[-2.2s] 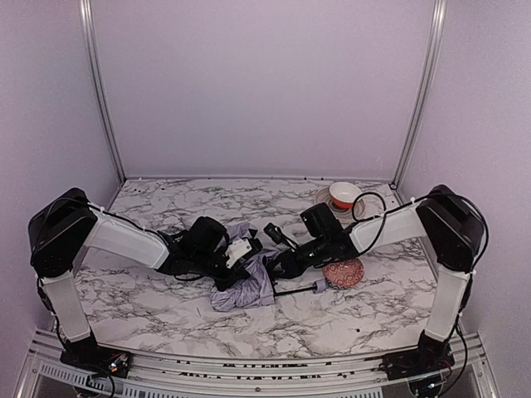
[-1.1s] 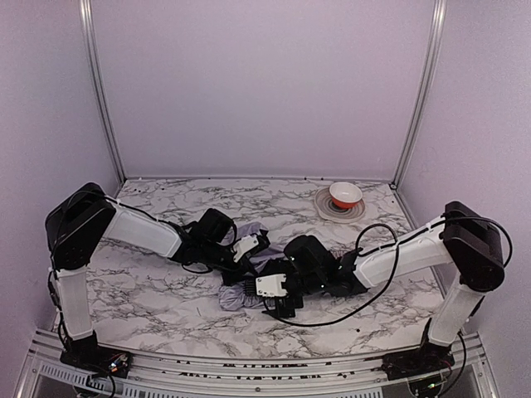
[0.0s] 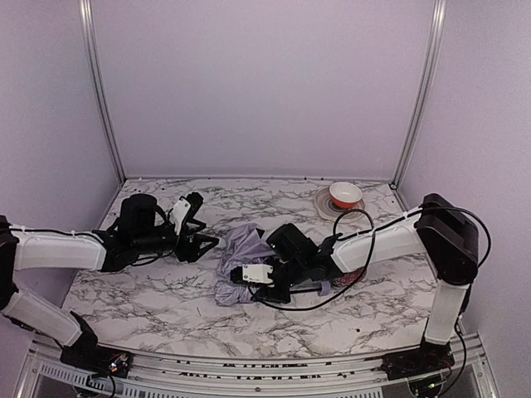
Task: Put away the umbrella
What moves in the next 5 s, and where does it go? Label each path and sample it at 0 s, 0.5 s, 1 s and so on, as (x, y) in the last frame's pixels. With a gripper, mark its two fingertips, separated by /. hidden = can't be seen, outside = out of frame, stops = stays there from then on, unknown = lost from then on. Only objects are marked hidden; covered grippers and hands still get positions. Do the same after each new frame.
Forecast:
lavender folding umbrella: (251, 272) (251, 275) (251, 278) (254, 278) (247, 261) (231, 248) (226, 243) (225, 242) (225, 241) (227, 244) (235, 259)
robot's left gripper: (206, 227)/(218, 242) (223, 278)/(225, 310) (233, 287)/(230, 314) (236, 293)/(236, 304) (234, 278)/(237, 289) (212, 254)/(218, 263) (212, 255)/(218, 263) (205, 252)/(211, 260) (207, 244)/(214, 251) (207, 250)/(213, 258) (214, 265)/(217, 275)
robot's right gripper: (254, 300)/(253, 289) (252, 298)/(251, 291) (250, 306)/(248, 302) (254, 303)/(251, 294) (268, 254)/(273, 238) (268, 256)/(277, 242) (251, 278)/(255, 271) (248, 259)/(248, 259) (253, 301)/(253, 301) (270, 289)/(272, 284) (258, 239)/(263, 220)

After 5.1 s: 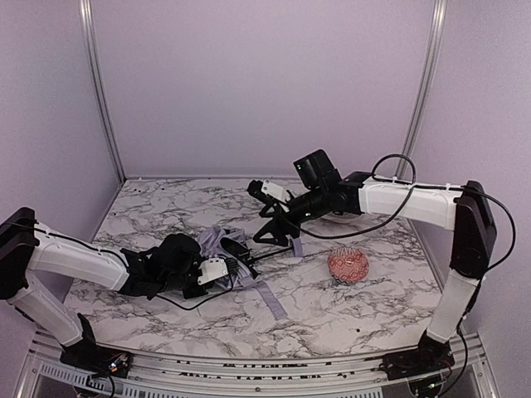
lavender folding umbrella: (236, 261) (238, 264) (242, 264) (248, 231) (253, 191) (254, 179) (270, 169) (288, 150) (292, 171) (262, 264) (249, 285)
robot's left gripper: (212, 267)/(215, 278) (212, 268)/(213, 278) (213, 261)/(213, 271) (201, 218)/(221, 256) (211, 245)/(220, 265) (246, 242)/(261, 263) (242, 249)/(243, 249) (217, 260)/(217, 260) (221, 219)/(221, 219) (232, 211)/(232, 211) (243, 205)/(243, 205)
robot's right gripper: (255, 241)/(261, 218) (256, 283)/(256, 272) (261, 277)/(260, 275) (265, 245)/(265, 243) (268, 201)/(268, 200) (267, 199)/(268, 198) (284, 189)/(285, 188) (306, 151)/(307, 150) (300, 181)/(300, 179) (284, 292)/(284, 290) (275, 308)/(275, 307)

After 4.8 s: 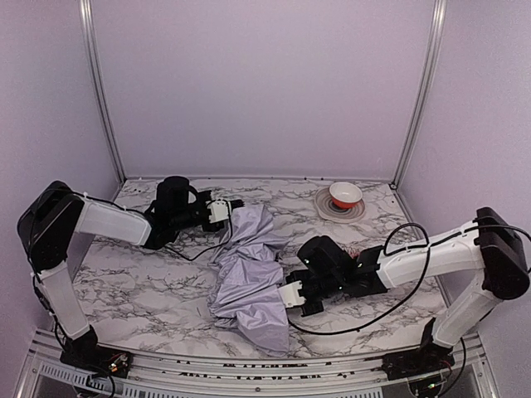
lavender folding umbrella: (251, 280) (246, 295) (240, 302) (234, 300) (236, 295) (234, 291) (234, 289) (239, 291) stops
robot's left gripper: (236, 204)/(236, 204) (239, 225)/(239, 226) (213, 191)/(227, 217) (190, 165)/(211, 184) (235, 289)/(236, 330) (220, 272)/(220, 273) (220, 274)/(220, 274) (232, 285)/(232, 285) (235, 283)/(235, 283) stops
robot's right gripper: (279, 303)/(278, 302) (274, 315)/(274, 314) (270, 317)/(270, 316) (263, 315)/(263, 314) (258, 313)/(258, 312) (258, 313)/(258, 312) (257, 313)/(257, 312) (274, 308)/(276, 284) (270, 308)/(268, 277) (249, 327)/(240, 298) (244, 321)/(236, 297)

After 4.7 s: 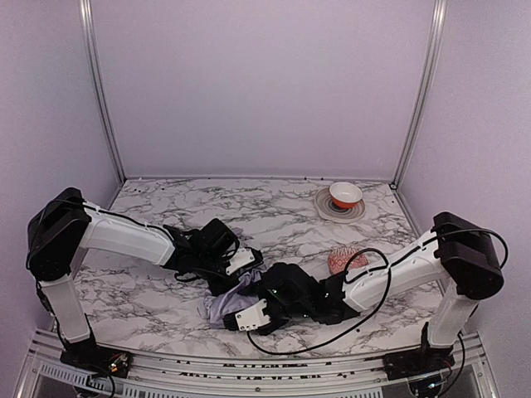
lavender folding umbrella: (241, 292) (239, 288) (239, 284) (239, 283) (240, 281) (240, 279) (242, 278) (247, 280) (251, 281) stops
robot's left gripper: (236, 284)/(236, 284) (230, 271)/(230, 271) (229, 263)/(229, 263) (200, 234)/(220, 251) (197, 225)/(212, 256) (216, 290)/(217, 326) (224, 298)/(224, 316) (236, 303)/(238, 314) (237, 308)/(237, 317) (239, 310)/(239, 317) (239, 312)/(240, 319)
robot's right gripper: (248, 319)/(241, 291) (238, 319)/(231, 299) (239, 315)/(234, 293) (238, 309)/(236, 296) (235, 309)/(233, 297) (239, 309)/(236, 301) (242, 310)/(240, 302) (266, 298)/(265, 282) (284, 300)/(285, 273) (265, 321)/(265, 290) (261, 313)/(260, 290)

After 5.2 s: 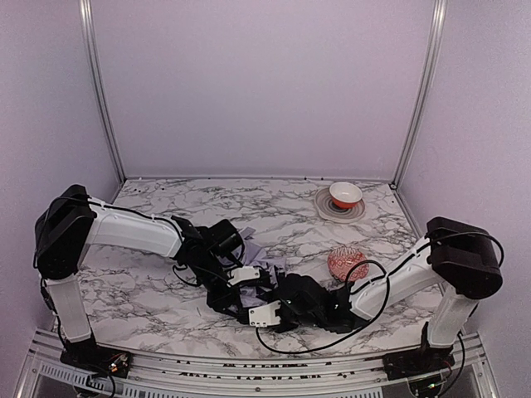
lavender folding umbrella: (254, 282) (252, 283) (251, 281) (249, 282) (252, 282) (259, 282) (265, 282) (263, 283) (261, 284) stops
robot's left gripper: (239, 311)/(240, 319) (215, 275)/(222, 307) (210, 277)/(214, 306) (225, 292)/(222, 323) (230, 294)/(229, 311) (239, 298)/(238, 314) (244, 298)/(244, 313) (238, 300)/(239, 312) (237, 301)/(238, 311) (237, 303)/(237, 312) (218, 283)/(227, 310)
robot's right gripper: (261, 311)/(260, 296) (258, 315)/(258, 303) (249, 312)/(249, 302) (247, 316)/(247, 308) (251, 315)/(250, 309) (259, 311)/(259, 302) (278, 290)/(281, 280) (285, 311)/(285, 281) (267, 316)/(262, 288) (261, 302)/(258, 283) (260, 301)/(259, 292)

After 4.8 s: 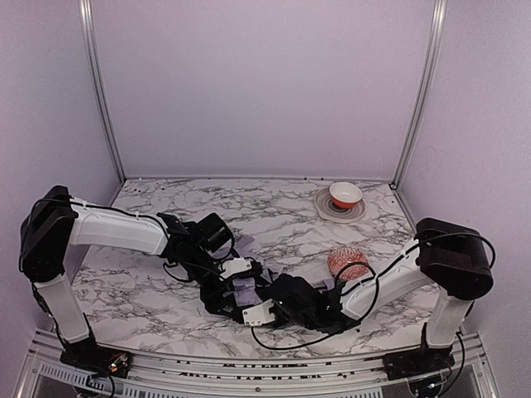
lavender folding umbrella: (260, 284) (254, 283) (251, 284) (251, 290) (253, 297) (256, 299) (259, 299) stops
robot's left gripper: (232, 294)/(236, 315) (203, 253)/(215, 288) (216, 285)/(218, 313) (230, 290)/(226, 324) (223, 277)/(224, 316) (231, 290)/(230, 326) (237, 299)/(237, 314) (243, 306)/(242, 319) (243, 309)/(243, 319) (242, 314)/(242, 323) (239, 314)/(240, 322)
robot's right gripper: (260, 299)/(259, 289) (258, 306)/(257, 296) (253, 309)/(253, 301) (251, 313)/(251, 307) (253, 319)/(253, 314) (254, 321)/(254, 316) (258, 317)/(259, 311) (274, 294)/(276, 275) (279, 322)/(278, 288) (270, 323)/(263, 293) (264, 317)/(257, 290)

